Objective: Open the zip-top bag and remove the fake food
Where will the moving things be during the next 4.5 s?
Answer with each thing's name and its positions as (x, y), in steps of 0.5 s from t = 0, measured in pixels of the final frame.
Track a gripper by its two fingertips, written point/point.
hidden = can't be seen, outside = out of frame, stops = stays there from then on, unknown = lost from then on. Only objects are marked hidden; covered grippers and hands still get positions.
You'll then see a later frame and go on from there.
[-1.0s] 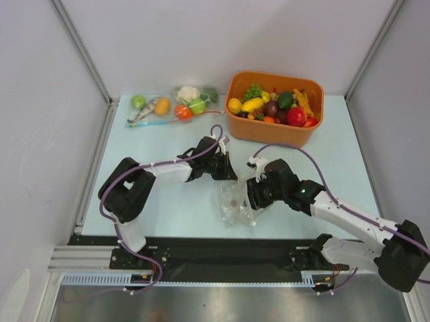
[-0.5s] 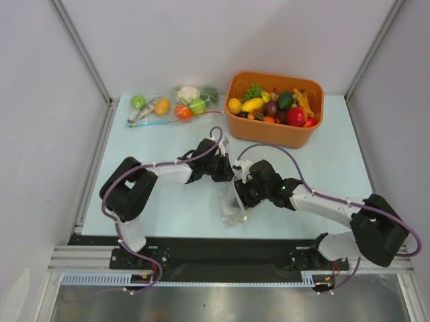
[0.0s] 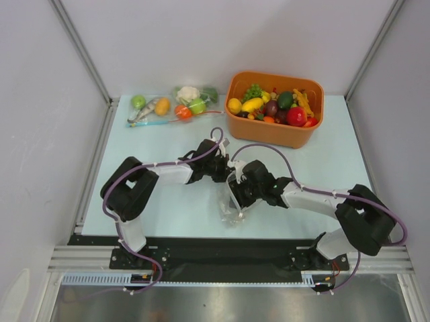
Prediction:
clear dotted zip-top bag: (235, 201) (235, 202) (236, 203) (242, 198) (245, 195) (246, 195) (251, 197) (261, 203) (264, 204) (265, 204)
robot's left gripper: (237, 181)/(237, 181) (238, 182)/(238, 182) (239, 182)/(239, 182) (238, 183)/(238, 183) (236, 183)/(236, 183) (237, 181)/(237, 181) (237, 178)/(238, 178) (227, 170)/(244, 172) (189, 131)/(210, 129) (140, 139)/(163, 133)
robot's right gripper: (230, 205)/(235, 201) (229, 208)/(235, 204) (233, 202)/(235, 200) (252, 185)/(254, 184) (271, 157)/(273, 156) (267, 118)/(269, 118) (262, 108)/(274, 107) (260, 105)/(276, 103) (282, 119)/(301, 117) (299, 136)/(322, 138)

